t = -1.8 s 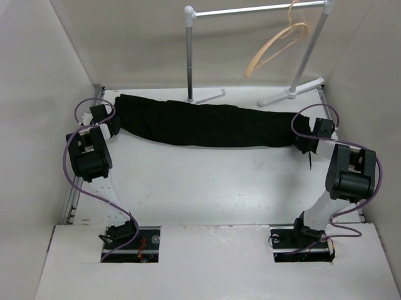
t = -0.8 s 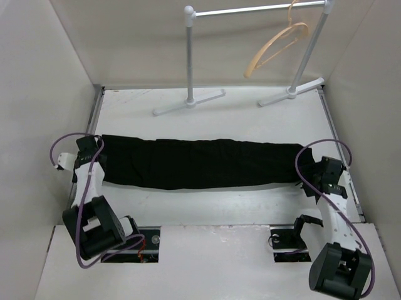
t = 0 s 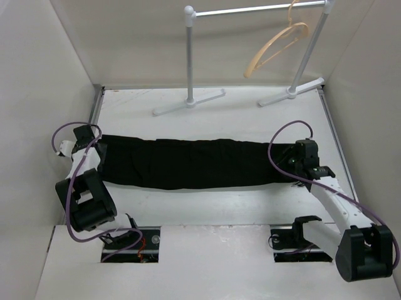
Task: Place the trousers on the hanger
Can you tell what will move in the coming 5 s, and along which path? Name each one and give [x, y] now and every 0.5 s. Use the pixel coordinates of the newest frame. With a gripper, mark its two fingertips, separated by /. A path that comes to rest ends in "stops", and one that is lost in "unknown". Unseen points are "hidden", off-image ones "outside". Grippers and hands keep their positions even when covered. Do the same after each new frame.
black trousers: [203, 164] [203, 164] [202, 164] [201, 165] [200, 165] [200, 165] [201, 165] [203, 164] [212, 160] [220, 156] [186, 164]
robot's left gripper: [100, 165]/[102, 153] [90, 165]/[94, 152] [92, 164]/[93, 162] [82, 171]/[83, 170] [90, 150]/[95, 139] [130, 161]/[138, 152] [140, 161]/[148, 152] [141, 161]/[150, 152] [169, 139]/[180, 131] [127, 134]/[137, 123] [92, 144]/[98, 130]
robot's right gripper: [270, 162]/[277, 168] [261, 161]/[270, 169] [264, 158]/[273, 167] [285, 162]/[289, 169] [287, 148]/[294, 162] [306, 159]/[312, 176] [302, 166]/[307, 181] [314, 159]/[315, 160] [325, 125]/[326, 126] [248, 112]/[249, 113] [136, 147]/[153, 150]

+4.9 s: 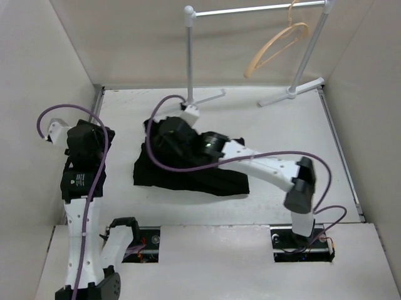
black trousers: [187, 164] [184, 167] [182, 169] [183, 169] [184, 169] [183, 166] [179, 162] [172, 161] stops
robot's left gripper: [99, 142]/[106, 128] [115, 150]/[123, 139] [126, 163]/[138, 151] [110, 183]/[119, 167] [125, 195]/[132, 178] [129, 179]/[130, 176] [146, 117]/[148, 114] [114, 168]/[115, 163] [126, 143]/[134, 131] [206, 143]/[218, 139] [210, 139]/[221, 136]
robot's right gripper: [155, 137]/[164, 139] [186, 143]/[191, 144] [229, 175]/[239, 177] [229, 175]/[241, 178] [225, 178]/[239, 180] [229, 179]/[242, 182] [230, 175]/[242, 180] [230, 172]/[243, 177] [221, 180]/[232, 184] [224, 183]/[224, 183] [219, 182]/[223, 184]

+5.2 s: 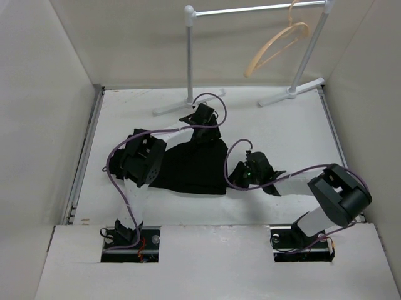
beige hanger: [278, 45] [278, 45] [278, 45] [278, 45] [278, 45] [277, 44] [276, 39] [277, 41] [275, 57] [266, 97] [257, 137]
robot's left gripper: [209, 140]/[220, 137] [198, 116]/[205, 113] [185, 161]/[188, 160] [178, 156]/[182, 153] [180, 150]/[186, 147] [177, 151]/[185, 148] [177, 150]/[185, 147] [176, 149]/[186, 145] [181, 128]/[193, 123] [221, 101]/[236, 99] [247, 129]/[259, 130]
robot's right gripper: [223, 184]/[223, 184] [231, 171]/[234, 173] [211, 152]/[211, 152] [213, 147]/[222, 154] [256, 82]/[258, 83] [260, 46]/[269, 54] [259, 46]/[260, 47] [262, 44]/[263, 44] [259, 68]/[260, 68] [249, 120]/[250, 120] [245, 148]/[245, 148]

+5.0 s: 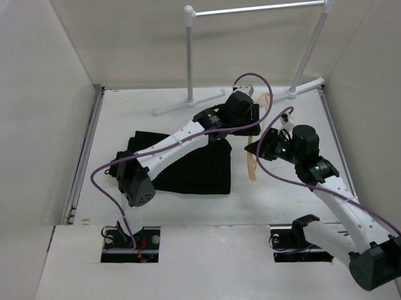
black trousers: [174, 165] [174, 165] [174, 165] [174, 165] [174, 165] [174, 165] [174, 164] [155, 164] [154, 164] [158, 164] [183, 164]
beige hanger: [257, 136] [259, 150] [261, 159] [251, 169] [242, 172] [234, 168] [228, 170] [201, 168] [202, 169] [201, 169] [195, 171]
robot's left gripper: [246, 129]/[259, 129] [256, 135]/[259, 135] [259, 147]/[262, 147] [246, 160]/[249, 160] [238, 168]/[240, 168] [228, 164]/[230, 163] [221, 166]/[223, 165] [195, 164]/[198, 163] [197, 166]/[199, 165] [196, 166]/[199, 165] [185, 166]/[188, 165]
robot's right gripper: [245, 147]/[245, 147] [247, 160]/[248, 160] [250, 170]/[251, 170] [255, 170]/[259, 172] [244, 171]/[246, 172] [225, 169]/[232, 173] [227, 162]/[227, 162] [243, 149]/[245, 151] [205, 165]/[214, 169] [211, 161]/[211, 161] [240, 157]/[240, 157]

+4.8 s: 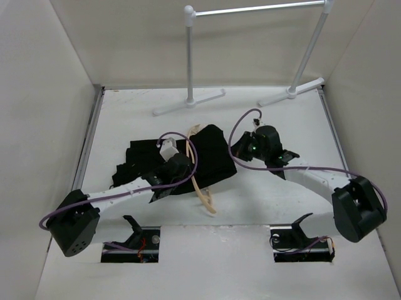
black trousers: [178, 163] [189, 166] [197, 162] [207, 152] [219, 149] [221, 150] [233, 141] [253, 103] [261, 73] [268, 73] [272, 74]
beige hanger: [197, 170] [192, 172] [193, 161] [207, 140] [220, 132] [226, 131] [237, 115] [255, 69] [266, 38] [272, 40] [275, 45]
robot's left gripper: [191, 166]/[194, 165] [180, 168]/[183, 167] [188, 156]/[191, 155] [207, 119]/[211, 119] [224, 115]/[228, 115] [229, 113]/[232, 113] [182, 99]/[209, 93] [153, 141]/[175, 131] [160, 156]/[180, 146] [163, 156]/[183, 146] [157, 155]/[176, 144]
robot's right gripper: [225, 151]/[225, 151] [246, 162]/[246, 162] [245, 162]/[250, 166] [254, 141]/[255, 141] [212, 151]/[221, 148] [207, 147]/[209, 146] [219, 136]/[221, 136] [237, 66]/[239, 67] [250, 40]/[251, 42] [256, 48]/[257, 50] [259, 47]/[270, 58]

